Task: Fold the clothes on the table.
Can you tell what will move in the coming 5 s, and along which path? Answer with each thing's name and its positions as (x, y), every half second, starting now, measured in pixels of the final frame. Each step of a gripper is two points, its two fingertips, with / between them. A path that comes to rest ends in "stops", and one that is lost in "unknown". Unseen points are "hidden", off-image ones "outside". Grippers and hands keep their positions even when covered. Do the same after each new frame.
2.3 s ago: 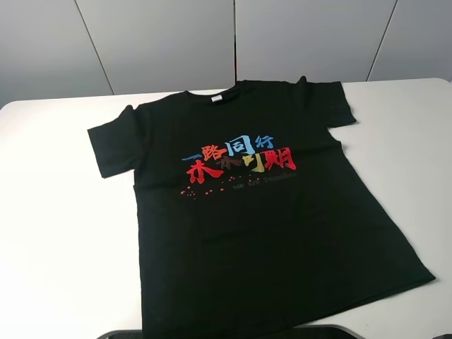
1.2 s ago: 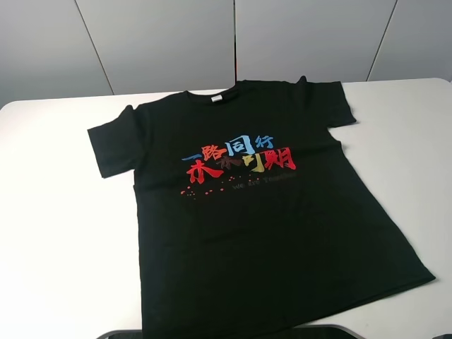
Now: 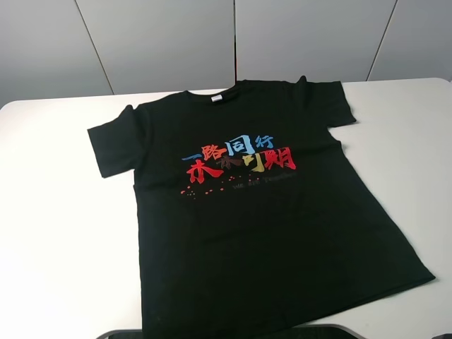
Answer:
left gripper: outside outside (43, 123)/(48, 118) (73, 134)/(78, 128) (102, 153)/(107, 148) (124, 171)/(129, 167) (132, 177)/(136, 173) (138, 185)/(142, 180) (143, 190)/(147, 184) (147, 195)/(153, 184) (148, 203)/(157, 184)
right gripper: outside outside (352, 124)/(360, 126) (348, 141)/(355, 144) (339, 119)/(345, 122) (320, 112)/(325, 115) (323, 127)/(328, 130) (332, 139)/(337, 143) (334, 144)/(341, 149) (326, 144)/(338, 155) (321, 144)/(335, 159)

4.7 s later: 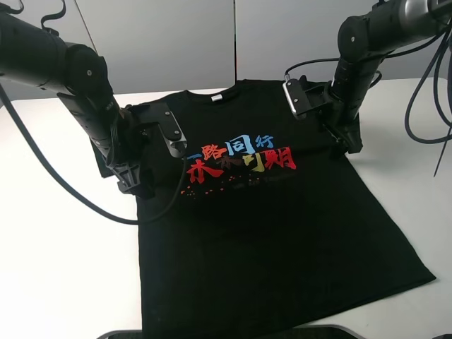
black printed T-shirt: (253, 206) (253, 206) (253, 206) (253, 206) (253, 206) (254, 206) (252, 202) (250, 196) (245, 170) (240, 116) (235, 139)
left gripper: (148, 198)/(155, 184) (148, 207)/(158, 184) (151, 203)/(160, 183) (152, 203)/(160, 185) (151, 203)/(157, 191) (149, 201)/(153, 195) (149, 196)/(151, 193) (151, 187)/(153, 183) (144, 148)/(148, 144) (128, 81)/(132, 78) (118, 135)/(122, 131)
right gripper: (323, 145)/(337, 159) (320, 144)/(334, 160) (318, 144)/(332, 159) (320, 147)/(332, 159) (323, 153)/(330, 161) (326, 156)/(330, 161) (325, 153)/(329, 157) (322, 143)/(326, 146) (328, 111)/(332, 115) (343, 69)/(348, 72) (335, 119)/(340, 122)

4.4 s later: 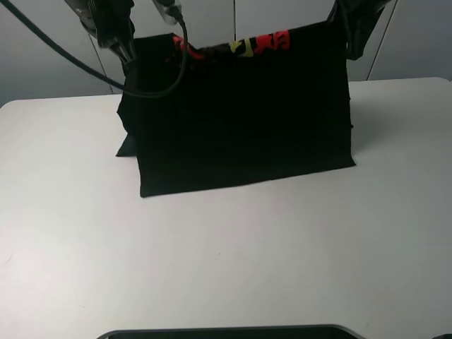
black printed T-shirt: (241, 109) (236, 133) (232, 156) (227, 164) (221, 151) (215, 142) (213, 141) stops
left gripper: (131, 66)/(135, 63) (121, 120)/(125, 116) (111, 173)/(115, 170) (112, 191)/(116, 187) (128, 162)/(132, 159) (134, 153)/(138, 150) (137, 156)/(144, 151) (133, 158)/(147, 146) (137, 138)/(157, 129) (125, 147)/(147, 141) (124, 149)/(147, 144)
right gripper: (345, 55)/(350, 59) (338, 105)/(343, 108) (330, 154)/(335, 157) (322, 175)/(327, 178) (315, 159)/(319, 161) (310, 146)/(314, 148) (303, 135)/(309, 139) (291, 115)/(298, 126) (282, 85)/(299, 93) (289, 102)/(299, 117) (294, 110)/(302, 130)

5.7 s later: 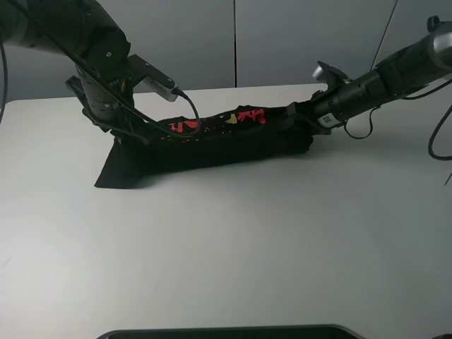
black printed T-shirt: (205, 143) (227, 145) (243, 140) (232, 139) (203, 140) (185, 141) (221, 138) (318, 131) (289, 129) (278, 129) (289, 127)
left gripper: (126, 147)/(150, 143) (121, 121)/(145, 119) (136, 67)/(154, 63) outside outside outside outside outside outside outside outside
right gripper: (281, 120)/(286, 130) (308, 133)/(312, 138) (309, 109)/(313, 114) (282, 102)/(286, 107) (237, 106)/(240, 111) (210, 111)/(213, 116) (267, 111)/(270, 116) (362, 80)/(365, 85) (305, 73)/(309, 78) (283, 75)/(287, 80) (298, 75)/(301, 79)

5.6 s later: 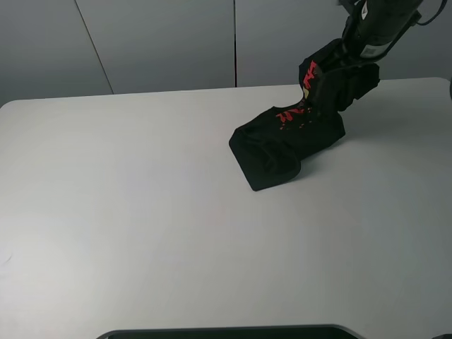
black printed T-shirt: (302, 124) (288, 138) (277, 147) (276, 145) (275, 146) (269, 150) (239, 168) stops
right gripper: (314, 74)/(318, 79) (288, 106)/(292, 111) (258, 132)/(263, 137) (228, 135)/(236, 142) (242, 139)/(249, 144) (235, 153)/(241, 158) (203, 172)/(209, 176) (236, 132)/(242, 136) (285, 86)/(292, 90) outside outside

